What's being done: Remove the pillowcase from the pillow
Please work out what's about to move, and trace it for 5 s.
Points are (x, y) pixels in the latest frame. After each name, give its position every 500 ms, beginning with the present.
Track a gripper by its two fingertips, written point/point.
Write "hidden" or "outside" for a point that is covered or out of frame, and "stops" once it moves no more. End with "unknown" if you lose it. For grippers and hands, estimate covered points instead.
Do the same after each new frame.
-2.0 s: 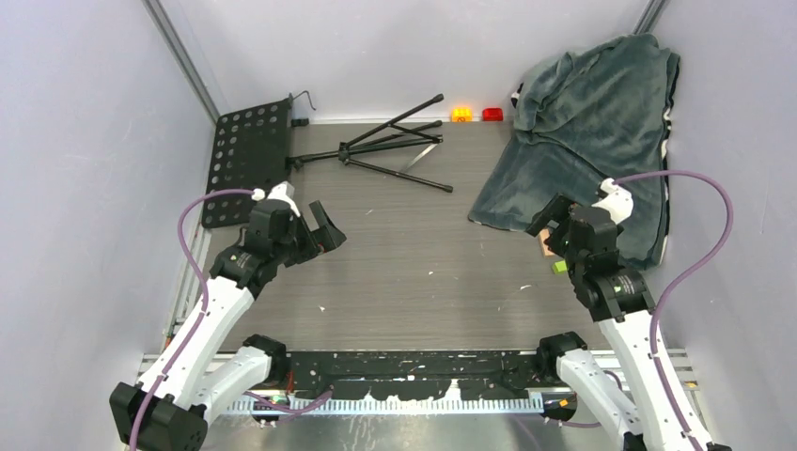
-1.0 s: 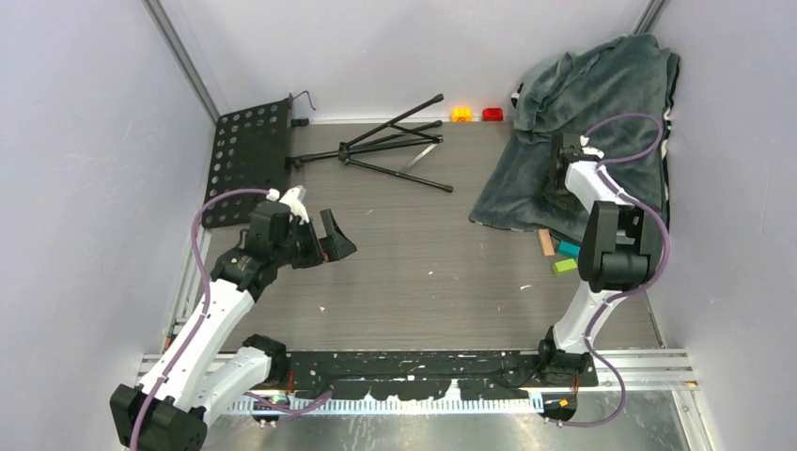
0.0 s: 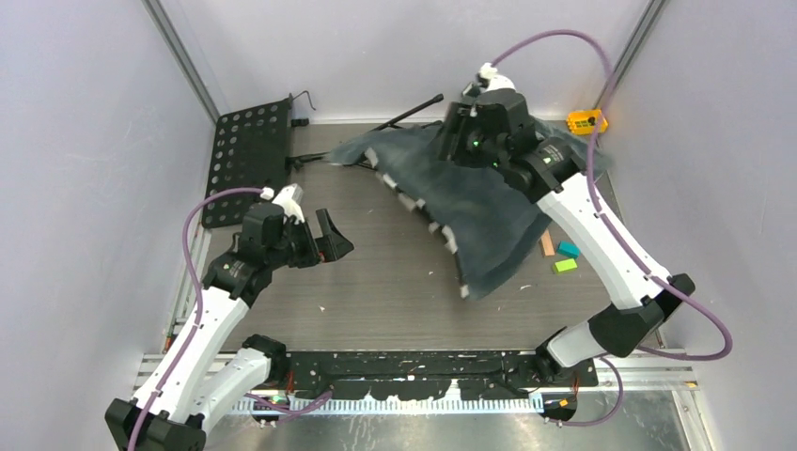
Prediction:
grey plush pillowcase: (479, 189) (456, 210) (455, 212) (448, 212) (444, 213) (443, 211) (443, 207) (424, 203) (374, 207) (361, 216) (360, 216)
tan wooden block: (545, 243) (545, 243) hidden hidden (539, 258) stops
robot's left gripper: (321, 251)/(351, 245) (323, 256)/(351, 247) (354, 274)/(380, 259) (355, 271)/(381, 253) (354, 270)/(379, 253) (366, 253)/(367, 252) (361, 247)/(362, 246) (354, 226)/(355, 225) (282, 179)/(284, 178) (263, 180)/(297, 167) (363, 212)/(398, 222)
robot's right gripper: (433, 144)/(456, 148) (469, 176)/(505, 184) (453, 236)/(481, 243) (406, 257)/(433, 256) (451, 211)/(479, 216) (521, 192)/(551, 211) (517, 183)/(537, 193) (516, 131)/(516, 131) (453, 188)/(453, 188) (429, 216)/(458, 221) (460, 244)/(487, 255)

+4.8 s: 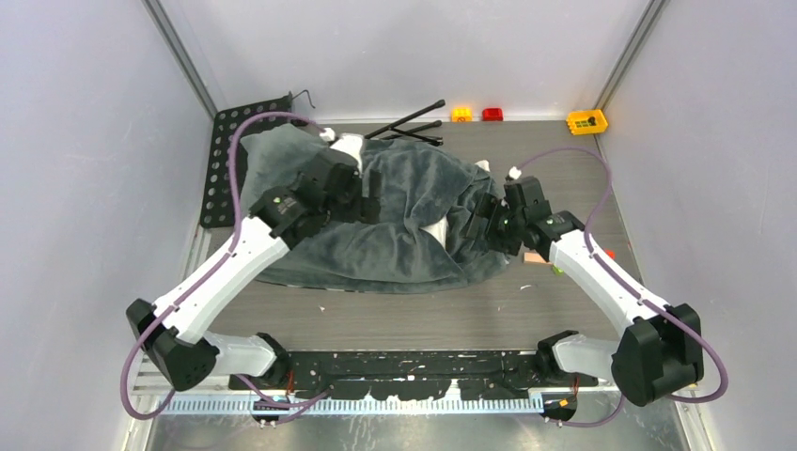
grey plush pillowcase: (361, 216) (359, 216) (350, 222) (342, 228) (342, 227) (337, 224) stops
white and yellow pillow: (364, 217) (364, 217) (353, 223) (345, 228) stops
robot's left gripper: (343, 202)/(378, 207) (357, 222)/(395, 233) (361, 223)/(397, 233) (392, 237)/(425, 254) (391, 246)/(392, 246) (356, 224)/(357, 224) (393, 219)/(409, 230) (408, 248)/(426, 263) (397, 252)/(414, 265) (396, 243)/(397, 244) (387, 251)/(388, 252)
robot's right gripper: (460, 234)/(487, 245) (445, 258)/(471, 267) (385, 276)/(411, 274) (444, 247)/(469, 255) (441, 259)/(467, 270) (437, 254)/(439, 255) (434, 242)/(434, 242) (438, 247)/(439, 247) (446, 259)/(446, 259) (440, 246)/(458, 252) (444, 199)/(465, 208)

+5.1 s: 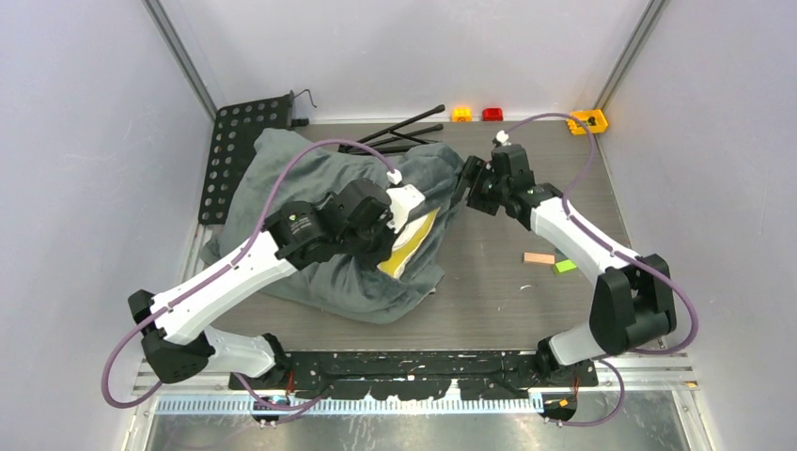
grey plush pillowcase: (331, 227) (338, 252) (340, 255) (340, 253) (337, 250) (334, 253) (336, 257) (339, 256) (340, 256) (341, 258) (345, 263)
white and yellow pillow: (344, 227) (352, 250) (354, 253) (353, 252) (353, 251) (352, 253) (353, 255) (356, 255) (356, 254) (358, 256) (361, 263)
robot's left gripper: (389, 255)/(390, 256) (389, 265)/(390, 266) (388, 255)/(389, 256) (384, 257)/(385, 258) (383, 261)/(384, 262) (381, 269)/(382, 270) (384, 260)/(384, 262) (398, 259)/(399, 261) (405, 259)/(406, 260) (412, 269)/(413, 270) (392, 228)/(414, 245)
robot's right gripper: (447, 193)/(468, 203) (444, 196)/(465, 206) (455, 211)/(474, 212) (439, 223)/(454, 220) (445, 189)/(457, 190) (420, 216)/(433, 220) (440, 204)/(463, 212) (455, 221)/(476, 235) (457, 236)/(478, 259) (430, 246)/(441, 259) (437, 255)/(437, 255)

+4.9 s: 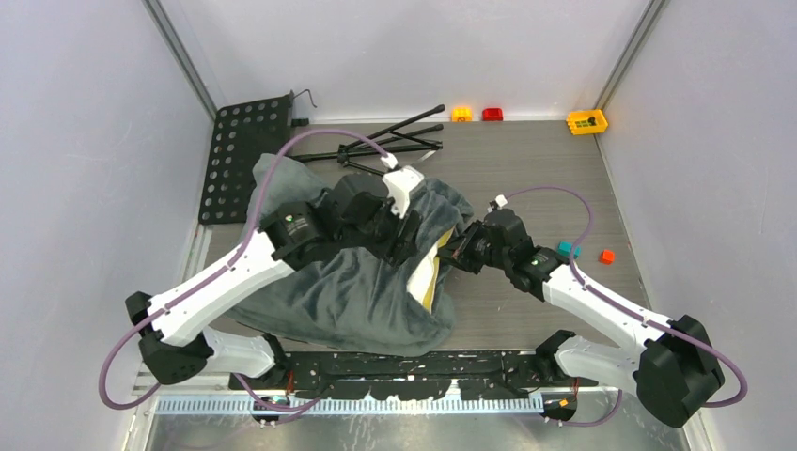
robot's left gripper: (397, 236)/(416, 251) (402, 225)/(426, 242) (406, 247)/(423, 251) (417, 251)/(419, 252) (359, 235)/(360, 235) (329, 233)/(330, 232) (356, 215)/(381, 223) (390, 238)/(423, 259) (391, 259)/(413, 274) (388, 266)/(389, 266) (377, 265)/(379, 266)
robot's right gripper: (436, 254)/(436, 254) (438, 257)/(438, 257) (438, 258)/(439, 258) (439, 259)/(439, 259) (441, 251)/(441, 251) (449, 248)/(449, 248) (434, 245)/(434, 245) (427, 236)/(427, 236) (425, 238)/(425, 238) (432, 227)/(446, 234) (453, 202)/(476, 221)

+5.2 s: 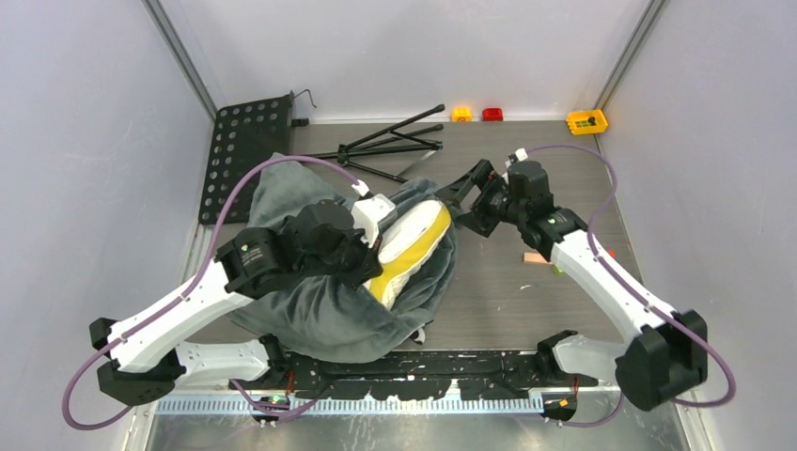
grey plush pillowcase: (334, 267) (323, 281) (323, 279) (327, 282) (328, 282) (332, 283) (341, 280) (361, 263) (395, 242) (416, 236) (416, 241)
white and yellow pillow: (362, 260) (359, 265) (360, 259) (362, 260) (362, 261) (364, 263) (376, 261) (412, 242) (460, 218) (490, 216) (500, 232)
robot's left gripper: (381, 268)/(382, 269) (392, 253)/(393, 254) (397, 240)/(398, 241) (408, 240)/(409, 241) (408, 243)/(420, 254) (394, 287)/(411, 300) (400, 332)/(402, 334) (382, 349)/(383, 350) (359, 270)/(361, 270) (327, 258)/(363, 262) (339, 256)/(371, 250)
robot's right gripper: (437, 195)/(456, 218) (417, 203)/(433, 227) (450, 200)/(471, 222) (438, 206)/(461, 226) (419, 231)/(421, 233) (418, 234)/(419, 235) (432, 230)/(433, 231) (462, 210)/(462, 211) (529, 168)/(530, 169) (533, 170)/(534, 171) (531, 187)/(556, 211)

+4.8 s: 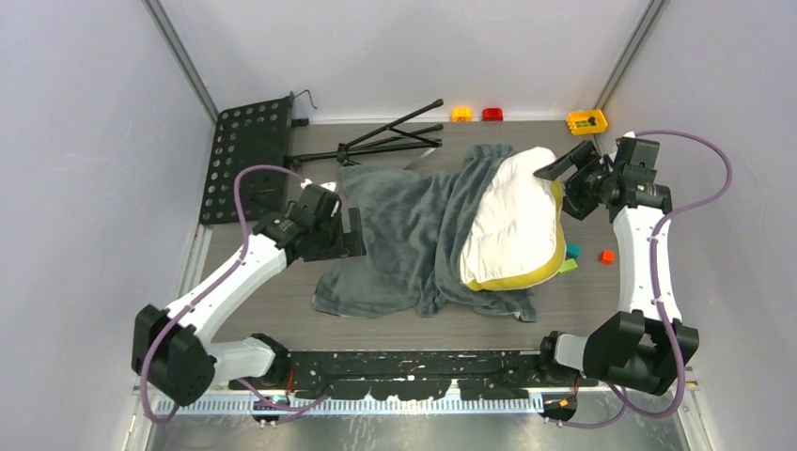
white and yellow pillow: (496, 224) (506, 241) (509, 245) (509, 245) (515, 236) (531, 228) (538, 220) (534, 228) stops
robot's left gripper: (330, 256)/(365, 251) (336, 241)/(369, 236) (348, 223)/(377, 220) (362, 235)/(374, 233) (336, 225)/(336, 225) (279, 217)/(280, 216) (246, 188)/(246, 187) (280, 205)/(307, 188) (327, 226)/(361, 218) (347, 248)/(381, 250) (349, 271)/(382, 272)
robot's right gripper: (535, 174)/(552, 200) (554, 197)/(588, 220) (525, 227)/(558, 247) (521, 250)/(539, 261) (535, 247)/(535, 247) (569, 220)/(569, 220) (586, 204)/(586, 204) (554, 187)/(569, 217) (519, 202)/(545, 227) (521, 250)/(547, 276) (519, 264)/(525, 270)

